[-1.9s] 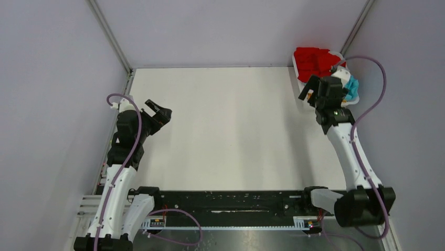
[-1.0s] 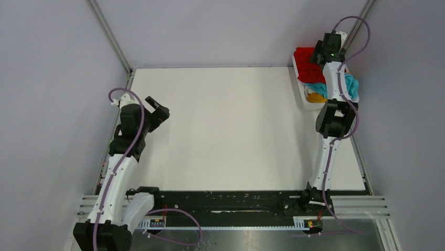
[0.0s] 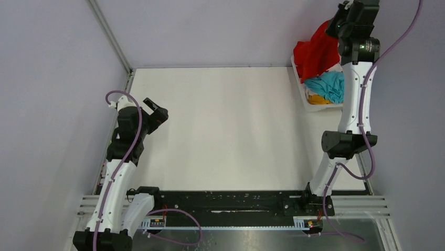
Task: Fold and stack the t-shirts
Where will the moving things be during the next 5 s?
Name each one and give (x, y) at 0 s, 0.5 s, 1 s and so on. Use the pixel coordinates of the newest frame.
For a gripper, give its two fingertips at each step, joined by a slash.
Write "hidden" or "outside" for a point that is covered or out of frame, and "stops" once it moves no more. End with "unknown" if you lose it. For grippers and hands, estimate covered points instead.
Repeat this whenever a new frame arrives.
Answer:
red t-shirt: (318, 53) (279, 74) (254, 123) (241, 150) (241, 150) (241, 150) (239, 147) (237, 138) (245, 102) (250, 125) (248, 131)
robot's left gripper: (151, 122)/(166, 110) (151, 122)/(166, 110) (150, 122)/(165, 109) (178, 139)/(193, 130) (185, 161)/(202, 154) (202, 154)/(202, 154) (200, 149)/(200, 149) (198, 135)/(198, 135) (172, 103)/(172, 103) (154, 104)/(154, 104) (176, 112)/(181, 110)
robot's right gripper: (330, 22)/(330, 22) (273, 25)/(273, 24) (264, 54)/(264, 54) (280, 116)/(300, 119) (282, 122)/(302, 127) (282, 122)/(300, 129) (281, 121)/(295, 130) (286, 116)/(286, 116) (320, 87)/(320, 87) (342, 90)/(342, 90) (295, 84)/(296, 85)

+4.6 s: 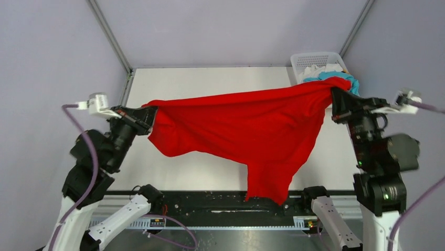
red t-shirt: (252, 131) (247, 129) (247, 116) (247, 116) (247, 116) (246, 117) (245, 120) (245, 121) (245, 121) (245, 120) (240, 105)
robot's left gripper: (158, 104)/(159, 103) (173, 119)/(190, 111) (161, 122)/(177, 111) (161, 140)/(175, 129) (169, 139)/(179, 130) (177, 134)/(178, 133) (176, 141)/(176, 141) (177, 144)/(177, 144) (177, 144)/(177, 144) (177, 144)/(177, 144) (172, 105)/(172, 105)
robot's right gripper: (335, 85)/(335, 85) (280, 89)/(295, 95) (281, 92)/(299, 99) (287, 117)/(304, 125) (287, 118)/(305, 127) (288, 119)/(306, 127) (282, 127)/(300, 134) (265, 163)/(283, 165) (264, 176)/(279, 177) (274, 170)/(274, 170) (297, 110)/(297, 110)

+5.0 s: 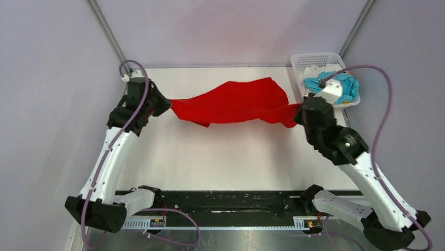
red t-shirt: (239, 104) (245, 113) (254, 130) (237, 137) (234, 140) (233, 134) (232, 130) (232, 130) (230, 134) (226, 141) (226, 141)
robot's left gripper: (171, 102)/(171, 102) (139, 80)/(139, 80) (121, 87)/(121, 87) (162, 78)/(162, 78) (177, 99)/(177, 99) (181, 85)/(181, 84) (181, 86)/(191, 73) (189, 120)/(202, 108) (183, 144)/(197, 132) (171, 159)/(187, 148) (175, 132)/(190, 121)
robot's right gripper: (300, 106)/(300, 106) (354, 69)/(354, 69) (399, 64)/(399, 64) (313, 43)/(313, 43) (288, 69)/(288, 69) (281, 67)/(281, 67) (263, 62)/(281, 67) (257, 105)/(276, 109) (261, 141)/(279, 144) (260, 149)/(278, 152) (268, 124)/(286, 129)

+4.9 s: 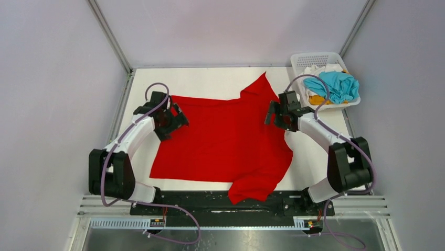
robot's left gripper: (173, 137)/(188, 126) (182, 131)/(197, 120) (182, 130)/(196, 119) (178, 107)/(191, 95) (179, 105)/(189, 92) (183, 99)/(190, 85) (189, 85)/(193, 70) (192, 73)/(197, 59) (188, 87)/(198, 73) (194, 129)/(206, 117) (192, 133)/(205, 121)
robot's right gripper: (267, 123)/(285, 128) (261, 126)/(278, 131) (269, 126)/(287, 131) (268, 120)/(287, 124) (268, 120)/(286, 124) (268, 120)/(286, 124) (269, 120)/(287, 124) (270, 119)/(289, 122) (252, 79)/(267, 87) (247, 84)/(260, 95) (242, 71)/(252, 84)

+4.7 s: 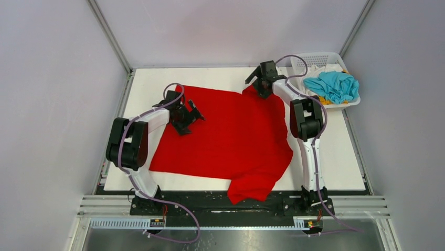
robot's left gripper: (192, 132)/(205, 120) (191, 133)/(205, 122) (189, 135)/(203, 124) (189, 136)/(203, 125) (189, 136)/(203, 125) (189, 137)/(203, 126) (189, 137)/(203, 126) (189, 137)/(203, 127) (189, 138)/(203, 127) (188, 137)/(203, 126) (185, 139)/(198, 127)
robot's right gripper: (246, 82)/(257, 93) (239, 65)/(247, 77) (239, 65)/(251, 73) (245, 82)/(259, 85) (247, 83)/(258, 89) (247, 82)/(252, 88) (248, 88)/(249, 89) (247, 86)/(247, 86) (228, 53)/(237, 64) (241, 71)/(256, 79) (272, 117)/(289, 125)

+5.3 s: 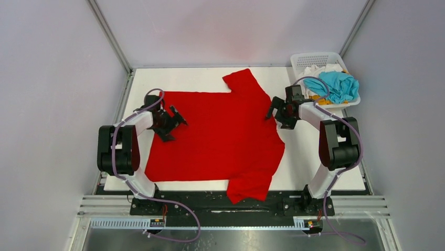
red t-shirt: (220, 137) (212, 137) (212, 137) (214, 137) (214, 137) (219, 133) (226, 126) stops
robot's left gripper: (176, 139)/(188, 126) (168, 139)/(180, 126) (165, 141)/(178, 127) (166, 137)/(179, 124) (178, 135)/(191, 124) (184, 127)/(197, 116) (190, 109)/(203, 98) (169, 113)/(184, 101) (153, 165)/(164, 149) (157, 164)/(162, 157) (160, 158)/(160, 158)
robot's right gripper: (265, 119)/(281, 127) (245, 117)/(260, 123) (256, 117)/(272, 126) (264, 111)/(279, 120) (242, 114)/(258, 120) (255, 101)/(267, 113) (261, 84)/(271, 97) (273, 88)/(288, 98) (274, 113)/(289, 123) (275, 112)/(291, 122) (277, 116)/(293, 125)

